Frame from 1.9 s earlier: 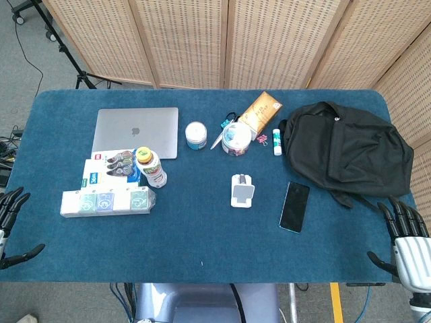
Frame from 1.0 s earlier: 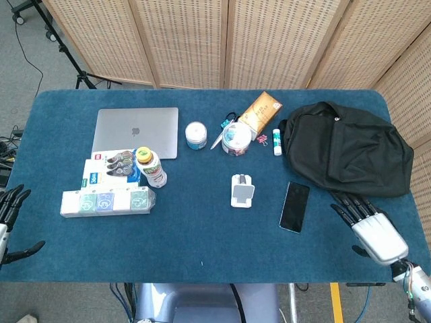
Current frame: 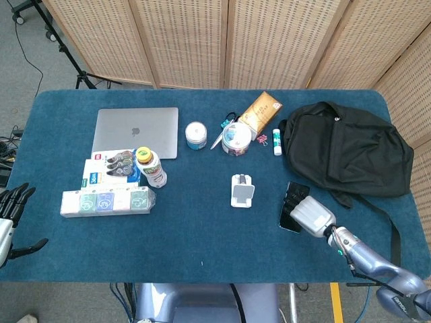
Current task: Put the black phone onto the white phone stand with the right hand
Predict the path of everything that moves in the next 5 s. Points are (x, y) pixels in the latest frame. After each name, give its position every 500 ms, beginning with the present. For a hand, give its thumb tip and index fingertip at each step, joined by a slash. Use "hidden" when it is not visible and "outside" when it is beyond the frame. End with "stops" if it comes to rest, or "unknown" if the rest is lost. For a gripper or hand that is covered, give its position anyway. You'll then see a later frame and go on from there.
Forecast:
black phone: (294, 207) (294, 207) (294, 207) (297, 209) (311, 215) (311, 216) stops
right robot hand: (298, 225)/(284, 205) (291, 214)/(278, 198) (288, 210)/(276, 189) (294, 208)/(285, 185) (323, 216)/(319, 191) (324, 223)/(307, 191) (324, 232)/(298, 198) (321, 235)/(294, 203) (322, 229)/(299, 201) (323, 229)/(301, 201) (326, 227)/(308, 203)

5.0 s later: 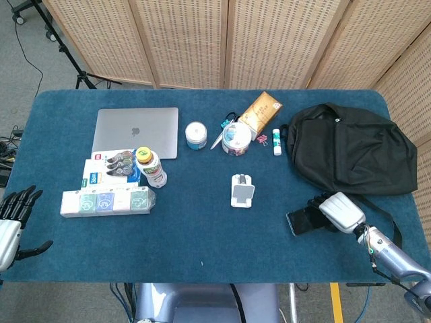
black phone: (312, 218) (291, 201) (249, 191) (244, 184) (247, 185) (247, 186) (247, 189) (249, 189) (247, 189) (241, 191) (241, 187)
right robot hand: (326, 227)/(308, 203) (305, 208)/(285, 186) (267, 188)/(241, 174) (261, 179)/(236, 170) (262, 178)/(239, 171) (262, 179)/(238, 173) (261, 182)/(234, 177) (263, 182)/(237, 177) (262, 183)/(234, 178) (255, 186)/(230, 178) (257, 184)/(232, 173)

